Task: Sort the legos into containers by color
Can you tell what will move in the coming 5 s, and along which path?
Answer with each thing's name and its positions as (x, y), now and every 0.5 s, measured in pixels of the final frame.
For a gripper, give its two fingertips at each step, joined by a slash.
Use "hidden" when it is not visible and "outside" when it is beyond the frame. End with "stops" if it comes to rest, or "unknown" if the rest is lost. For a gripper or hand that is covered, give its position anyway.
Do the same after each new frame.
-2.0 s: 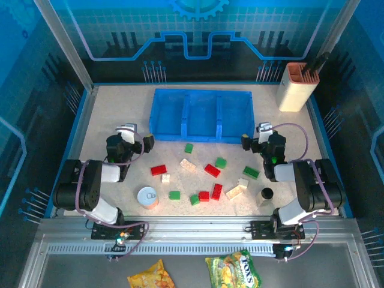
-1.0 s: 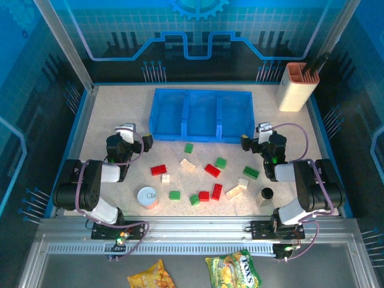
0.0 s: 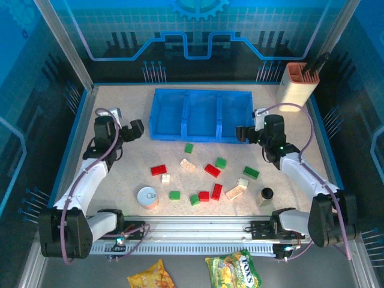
robot's left gripper: (119, 128)/(139, 123) (124, 126)/(144, 121) (127, 132)/(146, 128) (125, 130)/(144, 126) (123, 129)/(143, 125) stops
robot's right gripper: (240, 128)/(260, 125) (222, 150)/(237, 147) (214, 165)/(229, 168) (207, 165)/(223, 173) (204, 167)/(221, 177) (204, 169)/(220, 177) (206, 169)/(219, 176) (207, 168)/(219, 173) (204, 165)/(217, 166) (222, 150)/(235, 150) (231, 146)/(243, 146)

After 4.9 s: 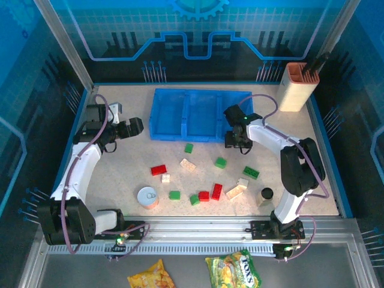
robot's right gripper: (231, 145)/(243, 145) (231, 142)/(243, 142) (229, 127)/(241, 126) (231, 126)/(242, 126) (229, 129)/(240, 128) (228, 129)/(240, 129) (227, 128)/(241, 128) (229, 123)/(243, 122) (225, 140)/(240, 140) (218, 154)/(233, 160) (214, 160)/(227, 165)

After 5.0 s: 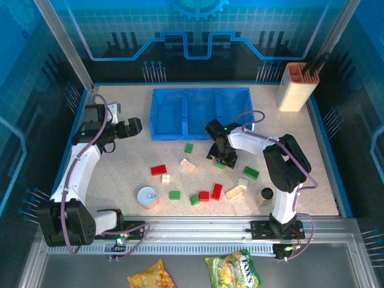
square green lego brick: (221, 163) (220, 163) (220, 163) (216, 155) (212, 146) (207, 136) (201, 125) (201, 125) (202, 125) (202, 125) hidden
robot's right gripper: (214, 160)/(227, 166) (215, 162)/(226, 166) (216, 162)/(225, 166) (214, 158)/(223, 161) (204, 139)/(213, 140) (199, 123)/(208, 123) (196, 124)/(205, 124) (197, 128)/(207, 128) (197, 126)/(208, 126) (195, 120)/(207, 118) (199, 132)/(210, 128)

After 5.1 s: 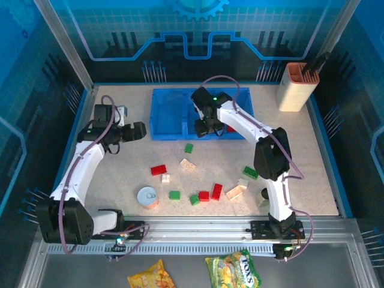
long cream lego brick: (188, 165) (188, 165) (188, 165) (188, 165) (188, 165) (188, 165) (187, 165) (179, 152) (168, 136) (170, 124) (170, 124)
robot's left gripper: (123, 133)/(142, 130) (158, 141)/(177, 143) (180, 154)/(195, 162) (180, 157)/(195, 167) (180, 160)/(194, 170) (182, 162)/(194, 170) (182, 162)/(193, 169) (176, 153)/(188, 159) (162, 134)/(174, 136) (164, 122)/(176, 121) (163, 126)/(175, 126)
robot's right gripper: (201, 135)/(212, 131) (216, 137)/(227, 134) (235, 134)/(246, 133) (238, 134)/(250, 133) (238, 135)/(249, 134) (238, 134)/(249, 134) (238, 135)/(250, 134) (239, 135)/(250, 134) (239, 136)/(251, 135) (241, 136)/(253, 135) (244, 139)/(256, 138)

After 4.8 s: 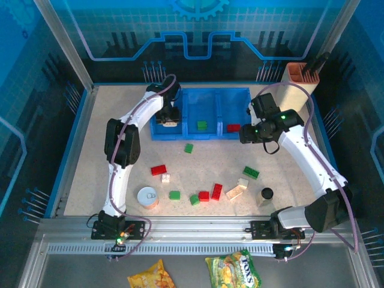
robot's left gripper: (164, 123)/(175, 122) (163, 129)/(175, 129) (163, 127)/(177, 127) (161, 123)/(175, 123) (155, 135)/(169, 135) (160, 160)/(174, 160) (163, 177)/(175, 177) (163, 178)/(175, 177) (161, 179)/(172, 179) (162, 182)/(169, 182) (163, 179)/(170, 179)

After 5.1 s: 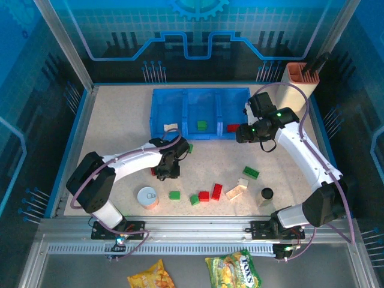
robot's left gripper: (165, 176)/(172, 176) (163, 152)/(170, 152) (162, 129)/(169, 129) (166, 117)/(173, 117) (167, 123)/(173, 123) (167, 123)/(175, 122) (165, 120)/(173, 119) (158, 133)/(167, 132) (153, 154)/(166, 153) (148, 167)/(169, 164) (151, 172)/(168, 168)
robot's right gripper: (240, 138)/(251, 137) (240, 141)/(251, 140) (239, 145)/(250, 145) (240, 146)/(251, 146) (239, 146)/(251, 146) (239, 147)/(250, 147) (238, 148)/(250, 147) (234, 157)/(245, 155) (232, 159)/(243, 157) stops

